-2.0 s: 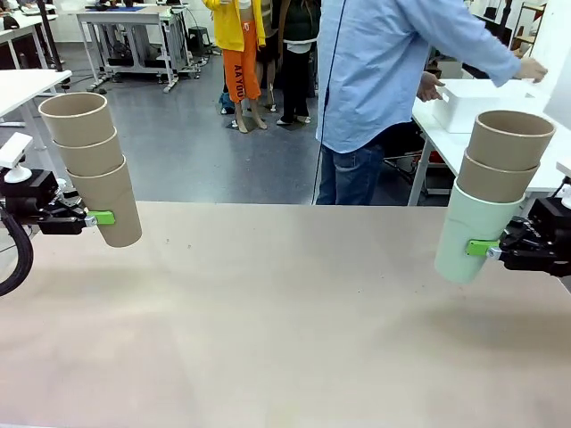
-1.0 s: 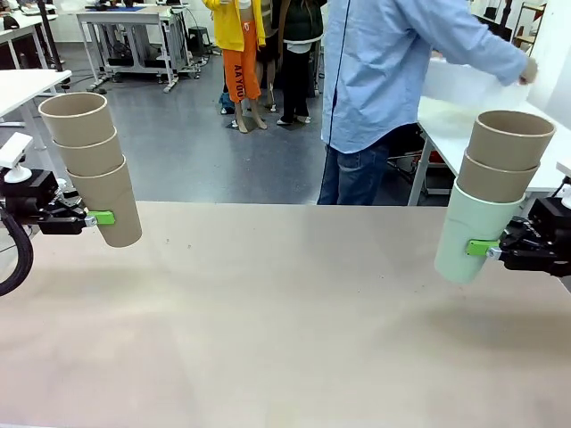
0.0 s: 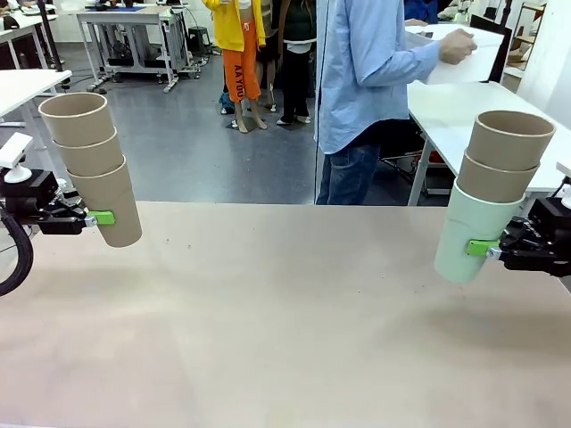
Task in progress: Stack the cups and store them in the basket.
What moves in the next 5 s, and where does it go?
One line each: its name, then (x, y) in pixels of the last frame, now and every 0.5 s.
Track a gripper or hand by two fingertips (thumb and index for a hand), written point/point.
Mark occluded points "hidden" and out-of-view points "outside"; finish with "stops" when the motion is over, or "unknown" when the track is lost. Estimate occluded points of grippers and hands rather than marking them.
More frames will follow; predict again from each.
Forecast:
white plastic basket: (451, 53) (440, 56) (413, 78) (386, 99) (359, 120) (332, 158) (306, 195) (280, 233) (283, 235) (282, 237) (285, 242)
hand on the left: (473, 36)/(474, 48) (460, 41)/(461, 53) (403, 60)/(405, 74) (345, 79)/(349, 95) (287, 98)/(294, 117) (245, 127)/(253, 142) (202, 155)/(213, 167) (160, 184)/(172, 193) (161, 189)/(175, 197) (161, 190)/(175, 197) (166, 196)/(179, 202)
hand on the right: (426, 24)/(426, 34) (423, 26)/(419, 37) (421, 44)/(418, 56) (419, 62)/(416, 76) (417, 79)/(414, 96) (412, 117)/(406, 133) (407, 154)/(398, 169) (402, 192)/(390, 205) (404, 190)/(392, 204) (404, 194)/(392, 208) (406, 201)/(393, 214)

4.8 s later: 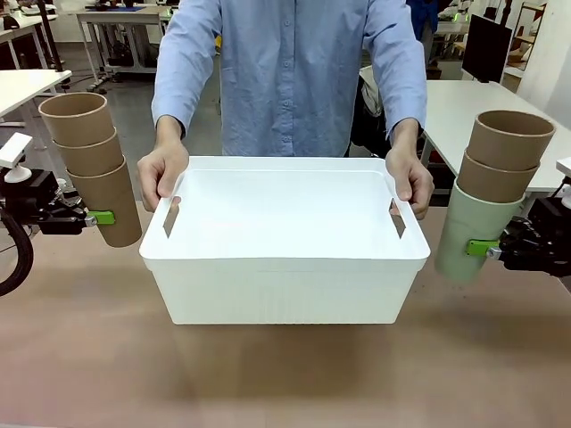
stack of green and brown cups: (492, 193) (492, 193) (492, 193) (492, 193) (497, 172) (481, 133) (426, 149) (358, 201) (317, 218) (297, 234) (294, 242)
white plastic basket: (285, 240) (286, 244) (288, 246) (286, 238) (284, 236) (284, 238) (285, 238) (286, 237) (289, 233) (292, 232) (296, 230)
hand on the left: (164, 194)/(178, 201) (168, 198)/(181, 203) (175, 191)/(186, 197) (188, 163)/(193, 172) (195, 152)/(196, 162) (198, 155)/(198, 164) (200, 157)/(200, 166) (203, 158)/(201, 167) (207, 156)/(204, 165) (211, 156)/(206, 166) (214, 157)/(208, 166)
hand on the right: (405, 198)/(393, 211) (406, 206)/(393, 219) (408, 218)/(393, 229) (407, 236)/(388, 243) (406, 247)/(385, 251) (406, 251)/(385, 254) (406, 252)/(385, 255) (407, 251)/(386, 254) (409, 251)/(389, 253) (411, 252)/(391, 251) (414, 251)/(394, 251)
robot's right gripper: (448, 219)/(466, 245) (448, 219)/(466, 245) (448, 219)/(466, 245) (448, 219)/(466, 245) (450, 209)/(468, 235) (454, 162)/(477, 187) (400, 192)/(413, 221) (364, 233)/(369, 264) (336, 239)/(335, 269) (316, 252)/(314, 281) (315, 256)/(311, 285)

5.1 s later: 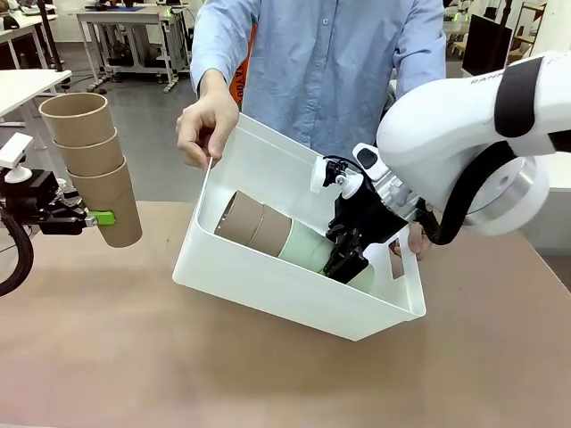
stack of green and brown cups: (294, 243) (295, 246) (299, 268) (303, 278) (306, 271) (308, 261) (310, 253) (309, 253) (309, 254) (304, 256) (288, 263)
hand on the left: (215, 157)/(208, 166) (214, 153)/(206, 163) (211, 170)/(203, 177) (208, 175)/(201, 182) (200, 175)/(199, 181) (189, 175)/(196, 180) (181, 177)/(194, 181) (181, 188)/(195, 192) (181, 200)/(196, 203) (181, 210)/(196, 213) (181, 215)/(196, 217)
hand on the right: (415, 251)/(394, 251) (413, 249)/(392, 248) (405, 255)/(387, 252) (407, 255)/(388, 251) (412, 236)/(395, 234) (418, 212)/(402, 214) (422, 191)/(408, 196) (420, 180)/(407, 186) (417, 169)/(407, 176) (414, 160)/(406, 169) (409, 160)/(403, 169)
robot's right gripper: (314, 258)/(310, 287) (313, 257)/(309, 289) (313, 247)/(308, 279) (346, 220)/(346, 250) (451, 171)/(467, 195) (527, 153)/(551, 173) stops

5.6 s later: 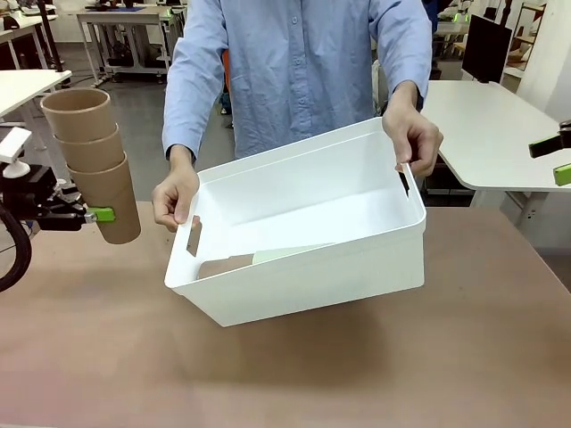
stack of three brown cups: (94, 162) (130, 128) (166, 94) (215, 94) (273, 137) (302, 169) (302, 185) (303, 201) (304, 207) (300, 221) (290, 240)
white plastic basket: (300, 224) (300, 225) (300, 227) (301, 228) (301, 230) (304, 231) (303, 232) (303, 232) (302, 230) (303, 232) (304, 235)
hand on the left: (180, 221)/(195, 221) (180, 221)/(196, 221) (180, 222)/(196, 222) (179, 222)/(196, 222) (178, 221)/(197, 223) (179, 222)/(197, 225) (181, 224)/(191, 230) (183, 227)/(185, 234) (183, 226)/(181, 235) (185, 226)/(186, 234) (186, 229)/(203, 231)
hand on the right: (403, 160)/(399, 169) (404, 161)/(399, 169) (405, 162)/(400, 170) (407, 164)/(402, 172) (408, 165)/(403, 173) (411, 166)/(406, 175) (408, 169)/(403, 177) (405, 171)/(401, 179) (404, 167)/(400, 176) (405, 171)/(400, 179) (407, 177)/(402, 185)
robot's left gripper: (113, 214)/(126, 189) (107, 156)/(122, 133) (143, 130)/(155, 110) (202, 156)/(205, 133) (256, 193)/(253, 167) (278, 214)/(274, 185) (278, 232)/(274, 204) (279, 239)/(274, 212) (282, 243)/(277, 215) (283, 246)/(277, 215) (268, 214)/(265, 184)

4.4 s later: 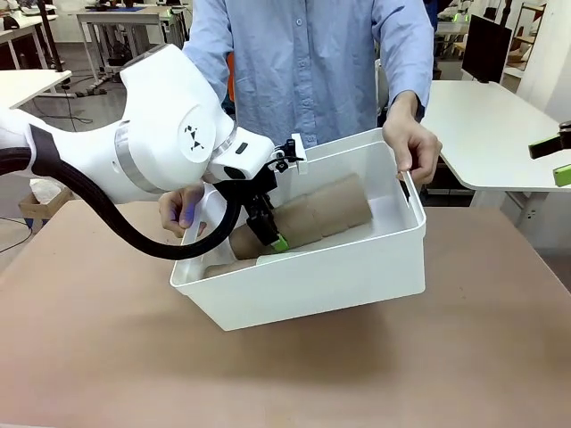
stack of three brown cups: (302, 217) (292, 236) (288, 233) (285, 225) (286, 219) (291, 217) (291, 207) (297, 158) (293, 132) (290, 123) (299, 116)
stack of green and brown cups: (272, 274) (273, 277) (271, 268) (268, 257) (269, 250) (274, 248) hidden hidden hidden hidden hidden
white plastic basket: (302, 231) (304, 235) (306, 231) (309, 225) (312, 221) (317, 219) (318, 209) (313, 162) (306, 135) (301, 127) (304, 118)
hand on the left: (185, 226)/(183, 235) (186, 229)/(200, 232) (186, 210)/(202, 214) (186, 187)/(200, 192) (187, 174)/(201, 180) (192, 175)/(206, 181) (194, 166)/(208, 171) (214, 123)/(224, 130) (224, 100)/(232, 108) (222, 95)/(229, 102) (220, 88)/(226, 96)
hand on the right: (404, 169)/(400, 177) (406, 176)/(402, 184) (415, 181)/(407, 189) (426, 185)/(413, 193) (434, 187)/(418, 194) (438, 183)/(422, 190) (435, 169)/(421, 177) (410, 125)/(400, 137) (388, 101)/(381, 115) (374, 92)/(368, 107) (368, 78)/(363, 94)
robot's left gripper: (283, 247)/(277, 217) (275, 224)/(270, 194) (211, 156)/(216, 128) (55, 93)/(72, 71) outside/(6, 95) outside/(5, 100) stops

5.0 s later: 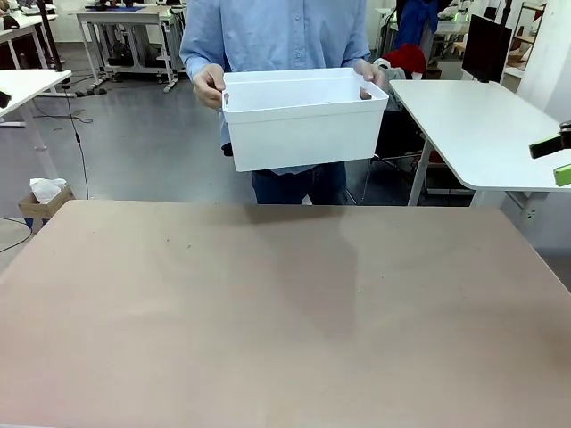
stack of three brown cups: (299, 116) hidden (400, 79) hidden hidden hidden hidden hidden (482, 105) stops
white plastic basket: (304, 118) (349, 102) (407, 79) (439, 74) (471, 68) (485, 95) (488, 107) stops
hand on the left: (220, 88)/(226, 96) (281, 78)/(282, 90) (370, 64)/(372, 74) (433, 59)/(430, 69) (495, 53)/(489, 63) (513, 88)/(510, 99) (515, 102)/(512, 112) (489, 111)/(484, 120) (429, 133)/(422, 142) (377, 160)/(372, 169) (375, 157)/(370, 164)
hand on the right: (368, 78)/(363, 94) (401, 61)/(393, 75) (434, 38)/(432, 53) (444, 37)/(440, 49) (454, 35)/(448, 45) (466, 63)/(462, 73) (470, 76)/(464, 85) (470, 76)/(464, 85) outside outside outside

